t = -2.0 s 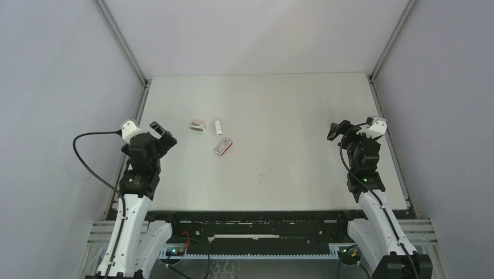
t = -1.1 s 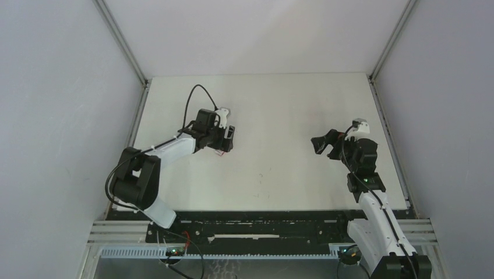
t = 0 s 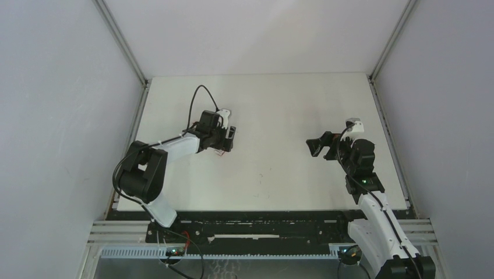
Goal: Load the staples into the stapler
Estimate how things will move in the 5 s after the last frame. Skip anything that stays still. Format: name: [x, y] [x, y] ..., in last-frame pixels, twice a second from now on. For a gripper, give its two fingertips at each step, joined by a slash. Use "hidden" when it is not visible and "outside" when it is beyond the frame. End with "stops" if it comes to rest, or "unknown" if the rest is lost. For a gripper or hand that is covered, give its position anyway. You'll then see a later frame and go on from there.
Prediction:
red and white staple box: [223, 146] [223, 146] [225, 146] hidden [256, 161] [256, 161] [256, 161] [256, 161] [255, 162] stops
robot's left gripper: [217, 142]/[232, 146] [217, 146]/[230, 150] [219, 148]/[230, 151] [232, 153]/[238, 156] [247, 159]/[258, 169] [238, 164]/[251, 165] [241, 167]/[250, 164] [239, 166]/[248, 163] [233, 168]/[243, 165] stops
robot's right gripper: [307, 140]/[325, 141] [308, 140]/[327, 140] [308, 140]/[327, 140] [307, 141]/[326, 141] [295, 147]/[311, 147] [272, 147]/[279, 145] [263, 152]/[268, 151] [259, 153]/[262, 152] [259, 154]/[261, 154] stops

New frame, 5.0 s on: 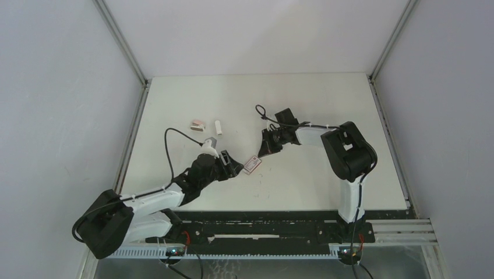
red and white staple box: [252, 164] [252, 164] [262, 160] stops
robot's left gripper: [232, 168]/[242, 165] [241, 168]/[250, 166] [253, 159]/[262, 158] [255, 155]/[267, 164] [260, 158]/[265, 164] stops
robot's right gripper: [258, 156]/[259, 155] [276, 149]/[276, 149] [278, 145]/[280, 146] [281, 143]/[286, 144] [281, 142]/[286, 143] [277, 153]/[280, 154] [273, 154]/[275, 155] [272, 156]/[274, 157] [272, 158]/[272, 158] [278, 154]/[279, 154] [284, 152]/[284, 152]

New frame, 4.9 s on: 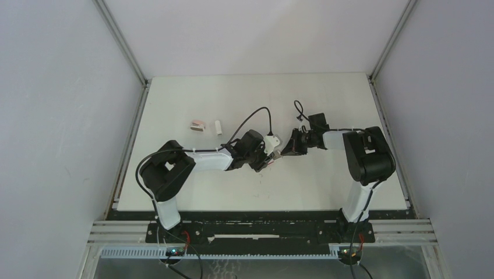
inner tray of staples: [273, 156] [281, 153] stops
small white stapler: [218, 127] [218, 127] [218, 127] [218, 127] [218, 127] [218, 127] [221, 128] [246, 134] [263, 143] [268, 147] [270, 148]
robot's left gripper: [262, 159]/[266, 166] [260, 158]/[266, 165] [251, 152]/[262, 164] [207, 123]/[226, 122] [208, 125]/[225, 122] [213, 122]/[223, 120] [217, 123]/[220, 123] [234, 119]/[238, 120] [266, 140]/[268, 143] [270, 141]/[272, 144] [273, 143]/[275, 146]
robot's right gripper: [282, 153]/[282, 153] [291, 150]/[291, 151] [291, 146]/[300, 149] [300, 132]/[314, 134] [301, 135]/[316, 137] [302, 135]/[317, 137] [302, 136]/[316, 138] [294, 136]/[307, 137] [281, 140]/[288, 141] [277, 144]/[281, 145] [277, 144]/[279, 145]

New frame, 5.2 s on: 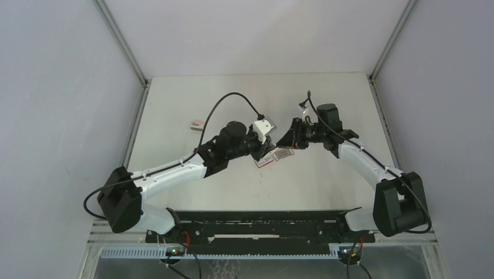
small white stapler: [270, 148] [270, 147] [275, 129] [277, 125] [278, 124] [277, 124] [275, 124] [275, 124] [274, 125] [271, 126] [265, 128]
robot's left gripper: [273, 143]/[275, 147] [272, 142]/[275, 145] [265, 132]/[280, 145] [254, 119]/[271, 119] [265, 118]/[281, 118] [266, 122]/[279, 122] [268, 123]/[275, 123] [269, 123]/[273, 123] [268, 122]/[272, 122] [263, 122]/[266, 122] [253, 127]/[255, 126]
robot's right gripper: [276, 145]/[278, 145] [275, 144]/[275, 144] [280, 132]/[280, 132] [283, 125]/[284, 125] [280, 123]/[281, 124] [280, 124]/[281, 124] [279, 124]/[280, 124] [280, 124]/[280, 124] [280, 124]/[281, 124] [282, 124]/[282, 124] [278, 126]/[279, 126]

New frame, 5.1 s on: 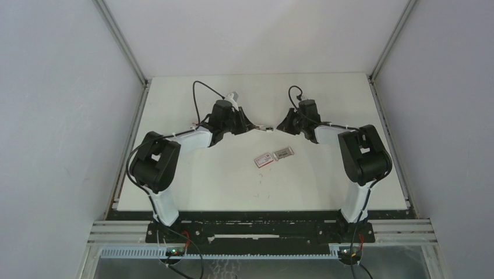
small pink stapler: [198, 125] [198, 125] [198, 125] hidden hidden [198, 125] [199, 126] [200, 129] [229, 135] [259, 146] [266, 159]
robot's left gripper: [252, 127]/[254, 126] [246, 127]/[248, 126] [241, 130]/[250, 126] [219, 121]/[231, 115] [193, 131]/[204, 122] [195, 133]/[206, 124] [195, 126]/[204, 120] [197, 126]/[203, 123] [228, 128]/[234, 127] [262, 151]/[265, 155] [265, 162]/[267, 167]
robot's right gripper: [279, 127]/[279, 127] [283, 130]/[283, 130] [286, 120]/[288, 121] [296, 117]/[306, 120] [299, 120]/[312, 123] [301, 121]/[313, 123] [302, 121]/[314, 123] [302, 122]/[313, 124] [289, 124]/[300, 125] [276, 134]/[283, 131] [272, 146]/[273, 143]

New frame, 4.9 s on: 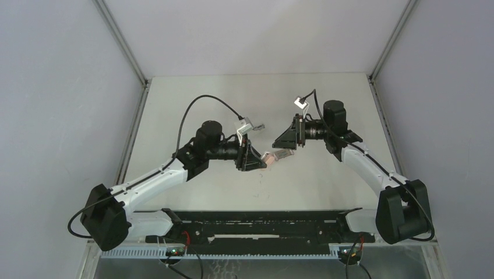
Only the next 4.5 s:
robot's left gripper: [264, 160]/[267, 165] [265, 166]/[267, 171] [266, 168]/[267, 173] [266, 169]/[267, 173] [253, 146]/[263, 159] [258, 152]/[267, 163] [264, 154]/[266, 157] stops
robot's right gripper: [272, 145]/[274, 141] [271, 157]/[271, 148] [269, 167]/[267, 157] [268, 165]/[267, 164] [271, 149]/[272, 148] [268, 149]/[270, 149] [266, 149]/[270, 149] [275, 141]/[280, 141] [271, 145]/[273, 145] [270, 145]/[272, 145]

